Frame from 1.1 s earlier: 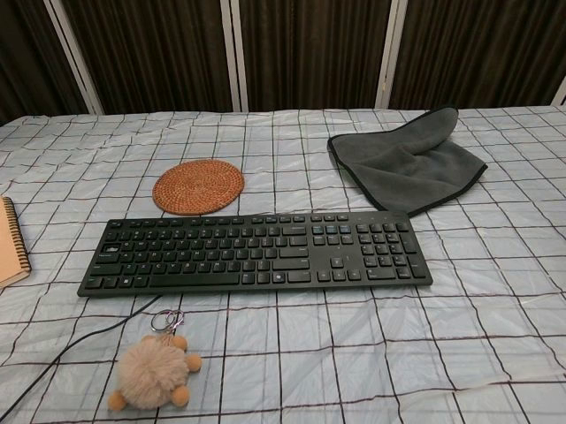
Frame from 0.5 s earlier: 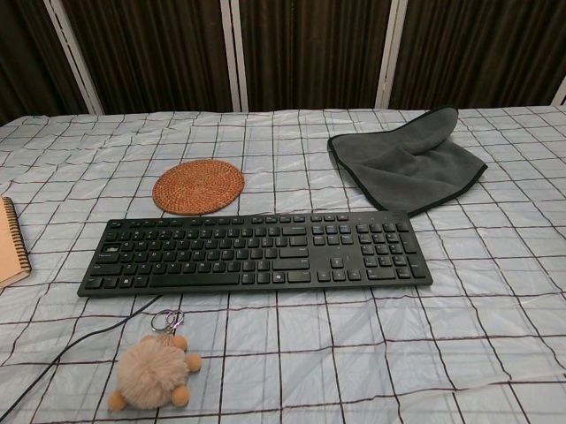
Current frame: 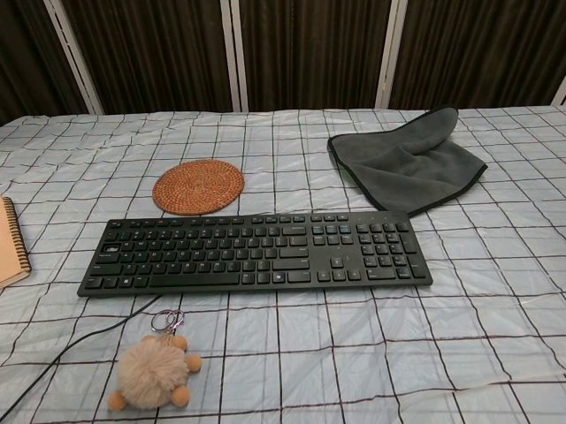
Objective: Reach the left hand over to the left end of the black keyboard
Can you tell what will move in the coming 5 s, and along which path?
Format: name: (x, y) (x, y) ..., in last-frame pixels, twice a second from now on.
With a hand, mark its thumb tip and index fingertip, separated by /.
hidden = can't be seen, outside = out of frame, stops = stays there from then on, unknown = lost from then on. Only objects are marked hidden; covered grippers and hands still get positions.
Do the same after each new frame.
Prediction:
left robot hand: outside outside outside outside (35, 255)/(94, 223) (60, 267)/(112, 238) (70, 272)/(119, 243) (75, 275)/(123, 245) (76, 281)/(125, 251) (77, 250)/(126, 217) outside

